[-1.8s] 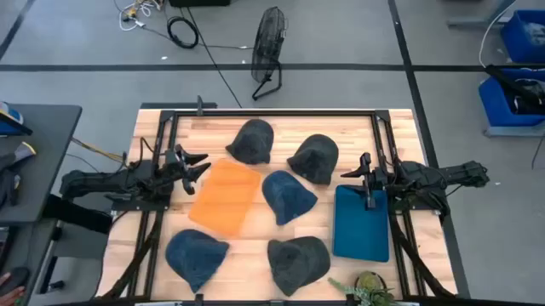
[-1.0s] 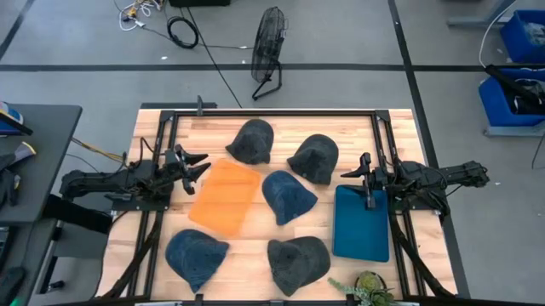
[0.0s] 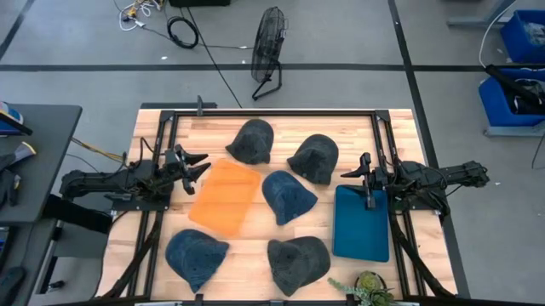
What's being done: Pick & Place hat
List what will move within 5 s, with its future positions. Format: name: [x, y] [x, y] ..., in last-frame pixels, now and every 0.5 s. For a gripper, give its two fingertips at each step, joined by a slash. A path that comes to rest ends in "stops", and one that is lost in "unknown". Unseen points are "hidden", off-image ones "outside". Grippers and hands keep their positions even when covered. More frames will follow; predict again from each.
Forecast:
robot's left gripper: [208, 156]/[211, 164] [208, 156]/[211, 164] [208, 156]/[211, 164] [208, 156]/[211, 164] [208, 156]/[211, 164] [208, 156]/[211, 164] [208, 156]/[211, 164] [204, 149]/[206, 157] [203, 150]/[205, 158] [186, 132]/[190, 140] [206, 130]/[212, 138]
robot's right gripper: [341, 186]/[340, 177] [341, 186]/[340, 177] [341, 186]/[340, 177] [341, 186]/[340, 177] [341, 186]/[340, 177] [341, 186]/[340, 177] [341, 186]/[340, 177] [341, 182]/[340, 174] [343, 154]/[346, 148] [335, 153]/[338, 146] [324, 155]/[329, 150]

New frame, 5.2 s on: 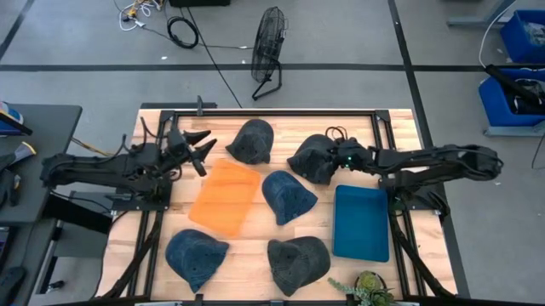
dark gray cap: [314, 159] [314, 156] [323, 157] [350, 188] [364, 221] [362, 218] [360, 216] stops
robot's left gripper: [211, 132]/[217, 140] [213, 133]/[219, 140] [213, 133]/[219, 140] [213, 133]/[219, 140] [214, 133]/[219, 141] [215, 135]/[220, 142] [215, 135]/[219, 142] [215, 135]/[220, 143] [219, 135]/[223, 143] [236, 130]/[241, 136] [233, 137]/[238, 143]
robot's right gripper: [321, 157]/[326, 151] [323, 156]/[325, 154] [328, 143]/[328, 142] [358, 179]/[358, 179] [366, 202]/[366, 202] [359, 201]/[360, 201] [363, 209]/[366, 204] [340, 172]/[344, 165] [340, 159]/[343, 153] [338, 155]/[342, 150] [338, 155]/[342, 150]

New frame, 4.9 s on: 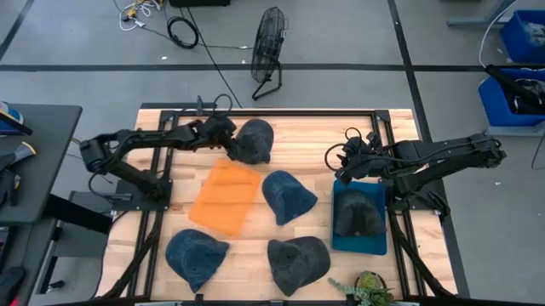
dark gray cap: [252, 143] [252, 143] [259, 136] [285, 132] [284, 130] [284, 132] [290, 137] [317, 157] [348, 204] [353, 214] [356, 218]
robot's left gripper: [234, 136]/[239, 142] [236, 138]/[241, 144] [244, 135]/[245, 136] [264, 130]/[265, 131] [265, 132]/[266, 133] [266, 136]/[267, 138] [265, 139]/[269, 144] [263, 136]/[267, 142] stops
robot's right gripper: [338, 155]/[342, 150] [338, 155]/[342, 150] [335, 150]/[340, 145] [300, 149]/[305, 141] [286, 147]/[296, 135] [294, 136]/[297, 134] [301, 138]/[301, 138] [324, 142]/[324, 142] [365, 188]/[365, 188] [371, 209]/[371, 209] [368, 219]/[369, 219]

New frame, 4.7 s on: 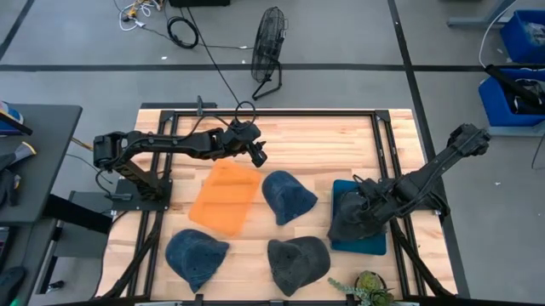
dark gray cap: [297, 263] [297, 263] [297, 263] [297, 263] [297, 263] [297, 266] [296, 267] [299, 261] [301, 256] [335, 235] [361, 223]
robot's left gripper: [260, 136]/[265, 142] [260, 136]/[265, 142] [260, 135]/[265, 142] [273, 177]/[270, 185] [270, 192]/[269, 201] [248, 169]/[252, 176] stops
robot's right gripper: [365, 210]/[365, 210] [366, 223]/[369, 220] [363, 217]/[369, 211] [340, 187]/[345, 180] [321, 207]/[324, 199] [296, 245]/[299, 238] [294, 252]/[296, 245] [300, 259]/[301, 251] [300, 248]/[300, 247] [336, 223]/[336, 223] [365, 205]/[365, 205]

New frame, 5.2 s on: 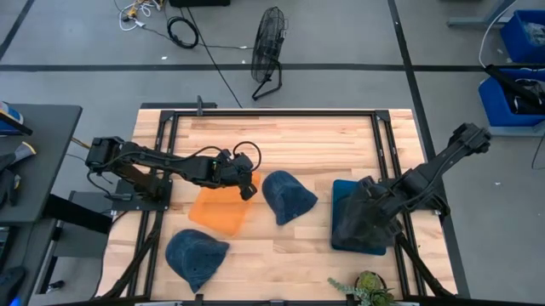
blue cap: [196, 258] [196, 258] [196, 258] [196, 258] [196, 258] [196, 258] [196, 258] [197, 256] [205, 244] [212, 232] [219, 211]
robot's left gripper: [247, 168]/[252, 174] [246, 164]/[251, 171] [246, 164]/[251, 170] [246, 164]/[251, 171] [239, 179]/[242, 186] [200, 224]/[204, 231] [188, 248]/[194, 254] [185, 250]/[190, 255] [187, 259]/[187, 259] [199, 241]/[199, 242] [224, 198]/[224, 198]
robot's right gripper: [365, 212]/[365, 212] [356, 223]/[356, 223] [350, 214]/[349, 211] [353, 213]/[352, 210] [337, 209]/[336, 205] [323, 210]/[323, 200] [313, 216]/[312, 201] stops

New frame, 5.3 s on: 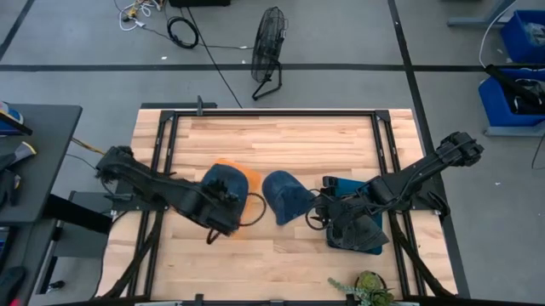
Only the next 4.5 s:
blue cap: [223, 194] [212, 195] [221, 201] [221, 206] stops
blue cap: [288, 197] [288, 197] [288, 197] [288, 197] [288, 197] [288, 197] [288, 197] [288, 201] [289, 205] [290, 209]
robot's left gripper: [222, 189]/[222, 189] [213, 190]/[213, 191] [222, 191]/[222, 192] [223, 196]/[222, 196] [224, 197]/[223, 200] [235, 194]/[235, 204] [266, 185]/[270, 193] [280, 186]/[285, 193] [280, 190]/[284, 197] [285, 200]/[285, 200]
robot's right gripper: [312, 217]/[311, 202] [312, 217]/[311, 202] [312, 217]/[311, 202] [311, 217]/[311, 202] [311, 217]/[311, 202] [311, 217]/[311, 202] [320, 214]/[322, 200] [323, 212]/[327, 199] stops

